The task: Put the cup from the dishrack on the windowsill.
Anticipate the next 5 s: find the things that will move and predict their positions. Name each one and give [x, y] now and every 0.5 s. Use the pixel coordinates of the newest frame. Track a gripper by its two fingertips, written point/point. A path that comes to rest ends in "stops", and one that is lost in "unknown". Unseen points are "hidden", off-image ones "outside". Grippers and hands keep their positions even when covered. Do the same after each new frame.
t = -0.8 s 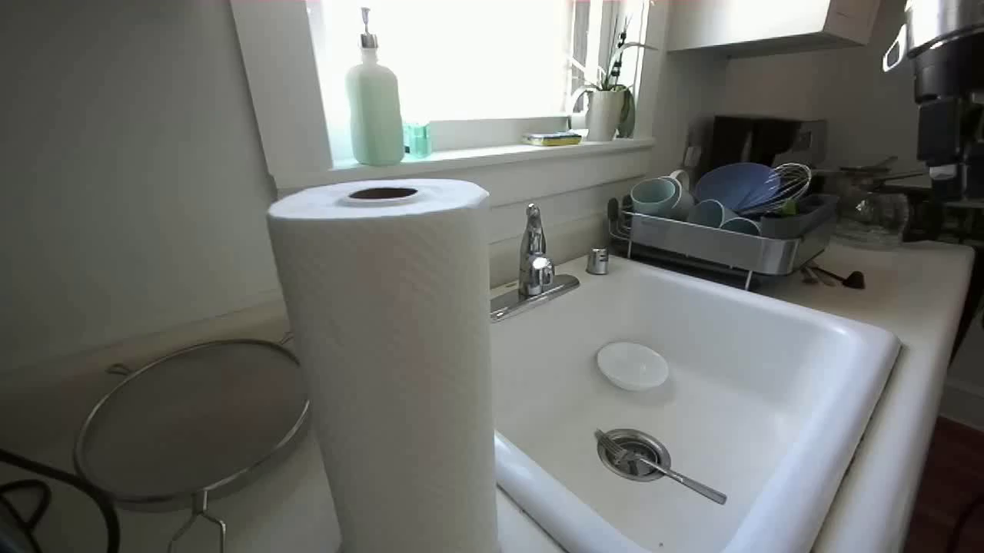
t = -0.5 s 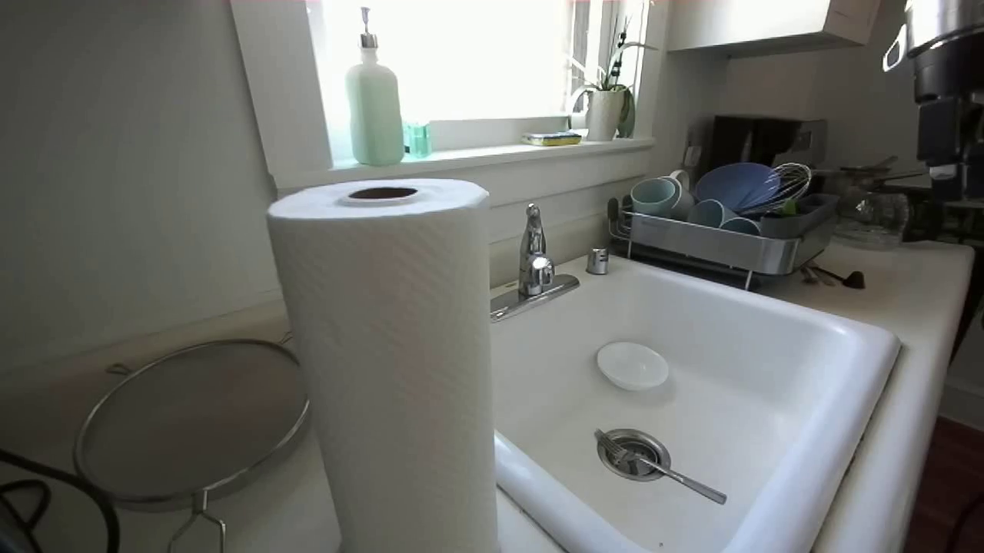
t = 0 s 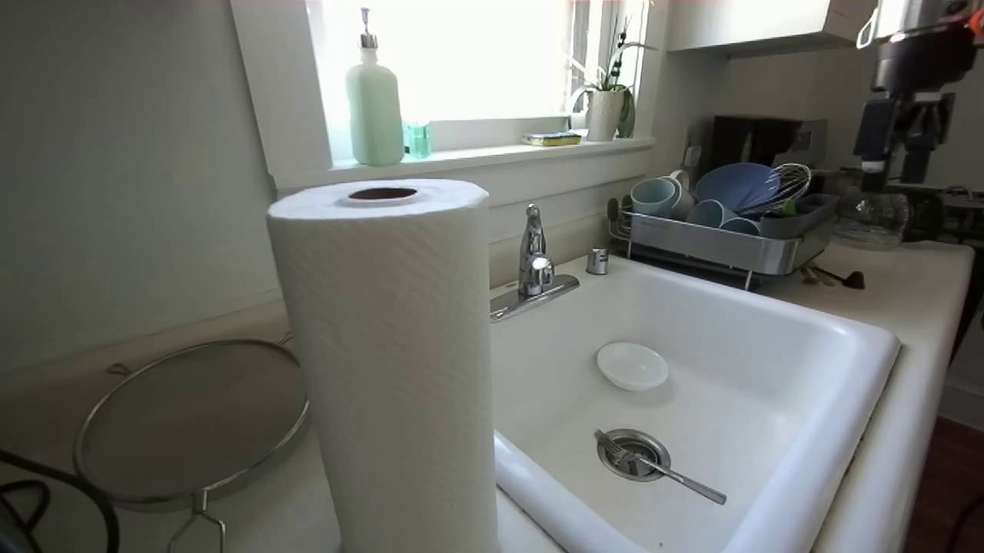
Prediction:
light blue cup: [660, 200] [660, 200] [660, 200] [660, 200] [660, 200] [660, 200] [660, 201] [652, 193] [642, 172] [624, 122] [583, 75]
gripper: [913, 183]/[876, 193] [790, 161]/[751, 176] [746, 161]/[705, 171] [728, 166]/[688, 175] [713, 165]/[674, 172] [692, 175]/[655, 181] [674, 190]/[653, 194] [665, 190]/[662, 191] [663, 160]/[661, 161] [645, 105]/[643, 105] [603, 54]/[600, 54]

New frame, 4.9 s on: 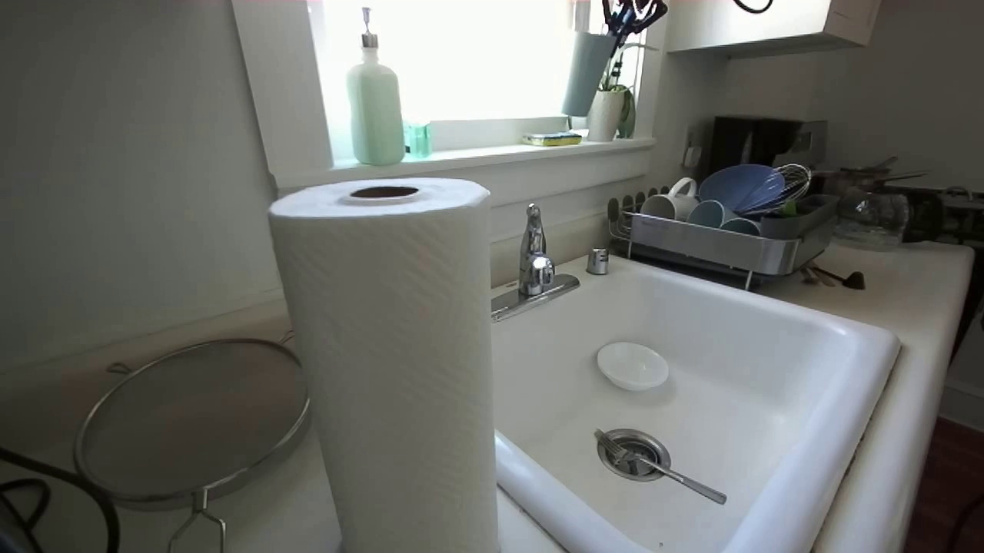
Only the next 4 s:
light blue cup: [587, 74] [556, 87] [536, 97] [518, 107] [519, 110] stops
gripper: [607, 56]/[605, 55] [577, 73]/[575, 72] [576, 72]/[574, 71] [542, 95]/[540, 94] [542, 97]/[539, 96] [551, 97]/[549, 97] [555, 103]/[539, 97] [559, 94]/[523, 77] [568, 69]/[525, 50]

